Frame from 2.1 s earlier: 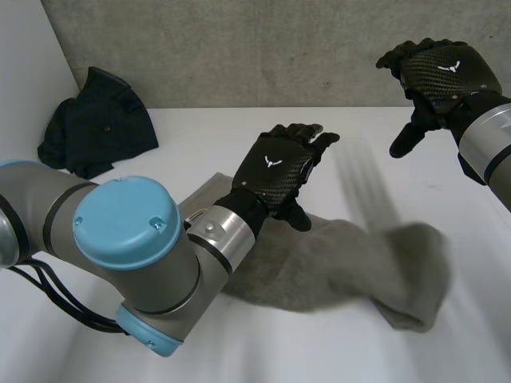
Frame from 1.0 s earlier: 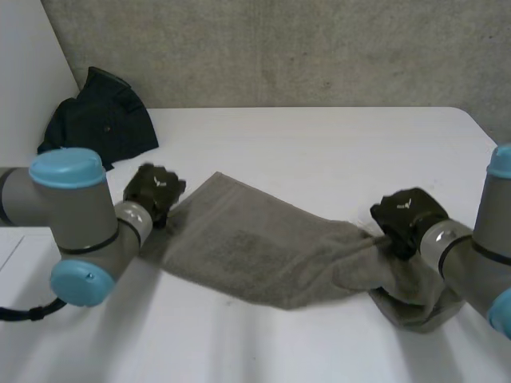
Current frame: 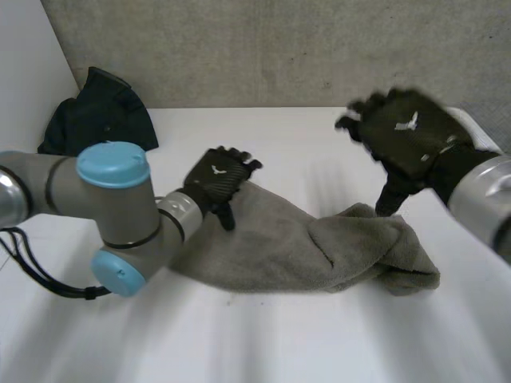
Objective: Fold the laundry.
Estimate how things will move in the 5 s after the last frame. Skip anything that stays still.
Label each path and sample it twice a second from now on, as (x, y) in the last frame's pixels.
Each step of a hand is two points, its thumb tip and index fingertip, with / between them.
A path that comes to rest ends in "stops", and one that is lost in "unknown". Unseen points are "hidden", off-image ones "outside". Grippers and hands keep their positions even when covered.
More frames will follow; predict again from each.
grey towel: (283, 243) (283, 243) (291, 226) (304, 222) (305, 233) (299, 231) (292, 230) (285, 229) (285, 228) (287, 228) (281, 227)
left robot hand: (229, 227)/(259, 165) (150, 257)/(182, 196) (126, 211)/(147, 174) (121, 188)/(136, 163) (150, 199)/(167, 151) (155, 198)/(174, 138) (148, 199)/(165, 149) (142, 200)/(157, 161) (144, 217)/(158, 185) (148, 237)/(162, 214) (152, 201)/(161, 177)
right robot hand: (382, 212)/(338, 125) (409, 265)/(380, 198) (428, 222)/(411, 184) (451, 170)/(432, 144) (425, 166)/(406, 121) (417, 170)/(402, 120) (409, 184)/(397, 149) (401, 198)/(391, 178) (400, 207)/(391, 190) (402, 215)/(393, 198) (403, 235)/(383, 177)

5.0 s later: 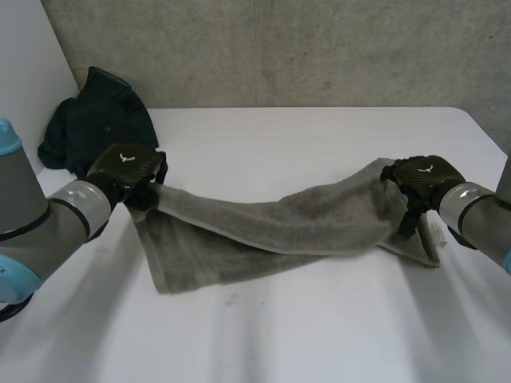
grey towel: (281, 227) (283, 227) (283, 227) (267, 203) (280, 156) (293, 109) (281, 180) (283, 189) (281, 200) (276, 225) (272, 241)
left robot hand: (152, 201)/(161, 177) (153, 199)/(161, 176) (153, 199)/(162, 176) (116, 160)/(121, 144) (121, 128)/(127, 109) (127, 96)/(133, 75) (139, 182)/(146, 163) (137, 191)/(143, 172) (130, 205)/(140, 184) (116, 234)/(131, 209) (111, 246)/(129, 219)
right robot hand: (403, 235)/(383, 177) (436, 268)/(425, 216) (418, 243)/(414, 223) (497, 156)/(479, 137) (466, 121)/(451, 98) (436, 87)/(422, 60) (401, 215)/(388, 179) (411, 251)/(404, 206) (420, 261)/(409, 222) (440, 256)/(422, 226) (449, 240)/(428, 219)

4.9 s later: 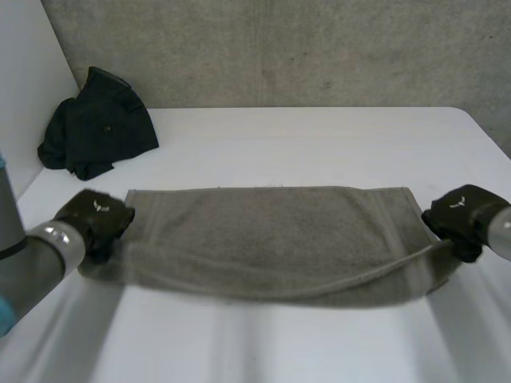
grey towel: (271, 246) (275, 222) (279, 219) (275, 219) (295, 223) (335, 231) (297, 231) (286, 232) (269, 236) (261, 237) (257, 237)
left robot hand: (105, 257)/(125, 230) (136, 203)/(145, 177) (147, 197)/(161, 136) (141, 216)/(158, 150) (135, 221)/(152, 157) (140, 216)/(158, 148) (169, 213)/(190, 143) (197, 216)/(221, 144) (192, 202)/(209, 126) (200, 222)/(216, 149) (211, 252)/(228, 184)
right robot hand: (457, 252)/(433, 230) (420, 194)/(408, 174) (433, 160)/(422, 101) (427, 240)/(412, 194) (450, 228)/(443, 205) (452, 206)/(443, 183) (248, 252)/(234, 229) (356, 261)/(346, 229) (274, 254)/(259, 184) (263, 254)/(248, 184) (271, 257)/(257, 195)

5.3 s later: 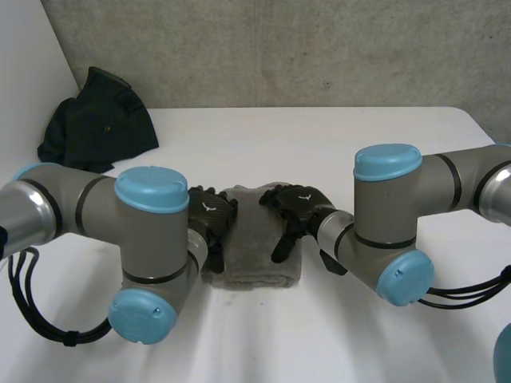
grey towel: (254, 237) (256, 236) (256, 236) (254, 235) (273, 226) (377, 188) (459, 167) (470, 169) stops
left robot hand: (217, 270)/(235, 204) (220, 252)/(243, 185) (223, 237)/(252, 167) (227, 225)/(263, 150) (230, 217)/(273, 137) (237, 224)/(281, 144) (247, 228)/(290, 148) (246, 215)/(287, 131) (169, 161)/(203, 93) (96, 143)/(115, 106) (88, 163)/(100, 138)
right robot hand: (276, 259)/(262, 201) (291, 244)/(279, 182) (295, 242)/(287, 180) (281, 258)/(281, 205) (293, 259)/(299, 215) (406, 199)/(410, 168) (491, 169)/(495, 147) outside outside (348, 240)/(315, 172) (343, 282)/(305, 212)

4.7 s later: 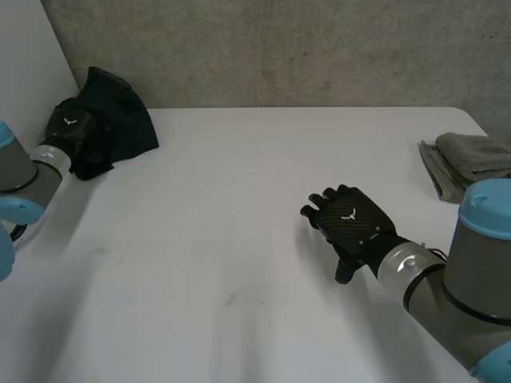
dark green shorts: (98, 128) (98, 128) (141, 150) (183, 171) (213, 207) (240, 246) (240, 246) (240, 244) (240, 238) (242, 191) (252, 186)
left robot hand: (96, 160)/(109, 132) (83, 166)/(94, 142) (152, 161)/(166, 136) (222, 157)/(238, 130) (211, 224)/(230, 187) (180, 310)/(201, 259) (192, 326)/(216, 283) (196, 343)/(219, 262) (204, 323)/(219, 283) (139, 144)/(157, 111) (126, 58)/(143, 15)
right robot hand: (342, 280)/(303, 211) (344, 284)/(306, 212) (365, 271)/(331, 200) (385, 257)/(357, 187) (378, 273)/(349, 202) (363, 297)/(334, 225) (351, 281)/(331, 243) (354, 278)/(336, 246) (363, 267)/(345, 231) (418, 116)/(399, 92) (428, 55)/(410, 22)

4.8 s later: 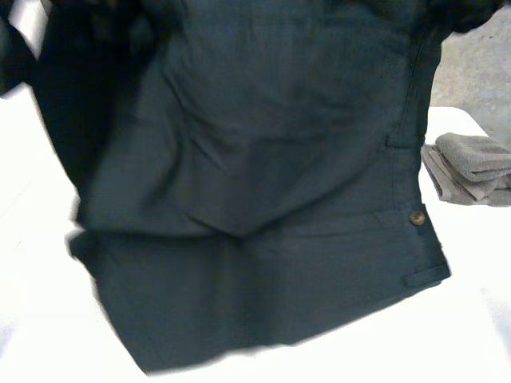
dark green shorts: (244, 164) (263, 219) (271, 241) (269, 231) (271, 233) (277, 246) (283, 259) (283, 263) (283, 267) stops
left robot hand: (100, 36)/(120, 8) (165, 91)/(177, 25) (188, 258)/(211, 180) (188, 353)/(214, 284) (181, 356)/(207, 294) (166, 363)/(199, 304) (152, 371)/(192, 315) (178, 296)/(208, 249) (204, 221)/(225, 183) (216, 206)/(232, 172) (204, 190)/(215, 166)
right robot hand: (451, 26)/(431, 8) (393, 98)/(379, 43) (383, 233)/(358, 169) (389, 292)/(358, 239) (393, 291)/(363, 245) (404, 299)/(372, 260) (415, 307)/(382, 275) (409, 313)/(376, 280) (403, 320)/(370, 285) stops

